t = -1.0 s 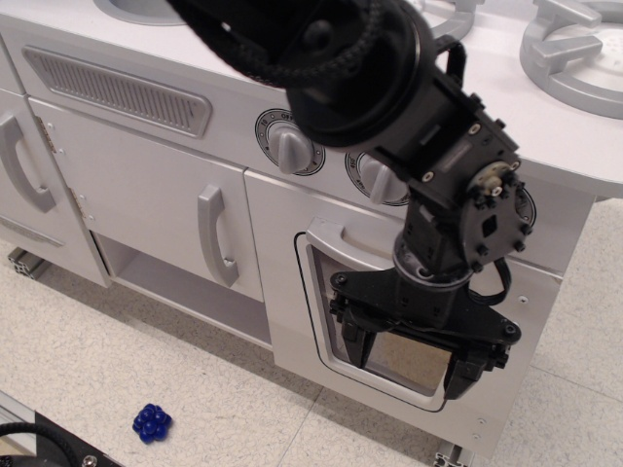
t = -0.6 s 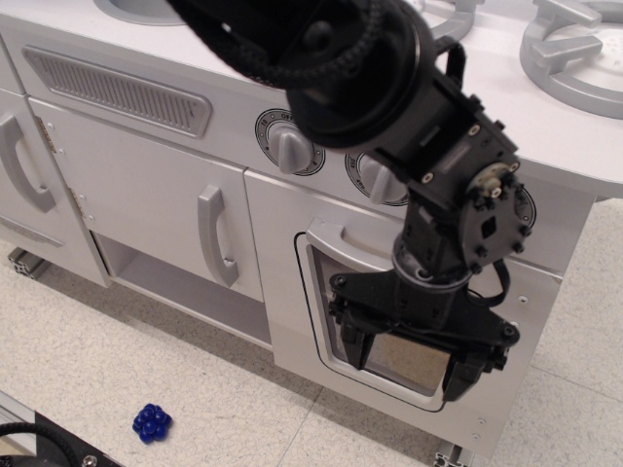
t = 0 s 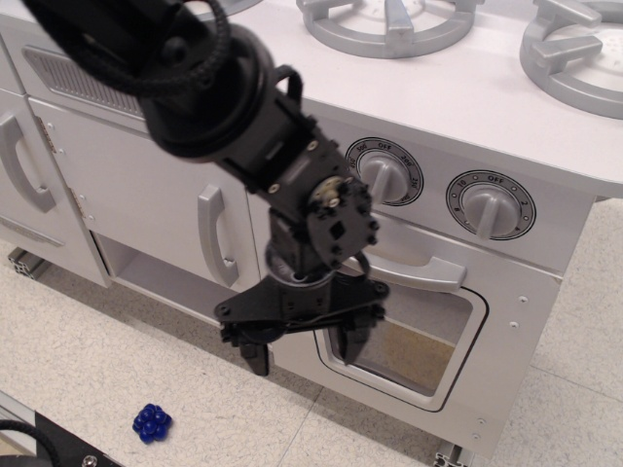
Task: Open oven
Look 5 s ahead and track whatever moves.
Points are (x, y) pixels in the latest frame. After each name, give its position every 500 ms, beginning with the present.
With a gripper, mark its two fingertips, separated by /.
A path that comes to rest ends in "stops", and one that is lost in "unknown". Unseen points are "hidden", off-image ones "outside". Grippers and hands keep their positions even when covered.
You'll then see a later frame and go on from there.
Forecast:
white oven door with window and handle: (393, 315) (393, 315) (393, 315) (393, 315) (393, 315) (388, 331) (382, 349) stops
black robot gripper: (263, 376)/(349, 364) (257, 345)/(321, 297) (289, 308)/(337, 248) (314, 303)/(355, 242) (334, 312)/(375, 253) (318, 333)/(362, 271) (264, 361)/(331, 312) (248, 333)/(328, 305) (240, 270)/(329, 261) (218, 237)/(302, 236) (229, 257)/(307, 256)

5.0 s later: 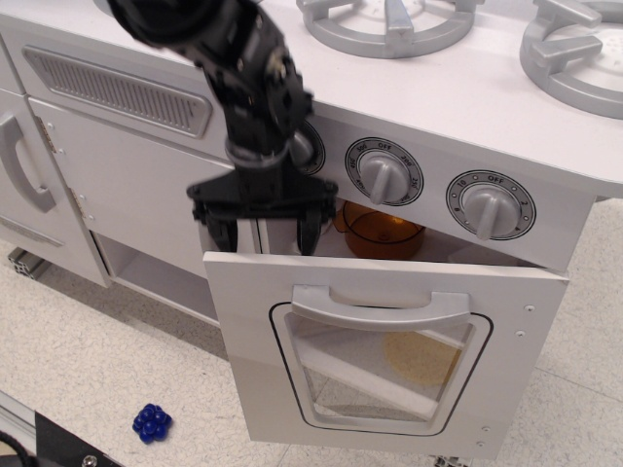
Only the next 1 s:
white oven door with window and handle: (381, 352) (384, 366) (400, 428)
black robot gripper: (229, 257)/(307, 256) (233, 298)/(308, 293) (247, 370)/(321, 349)

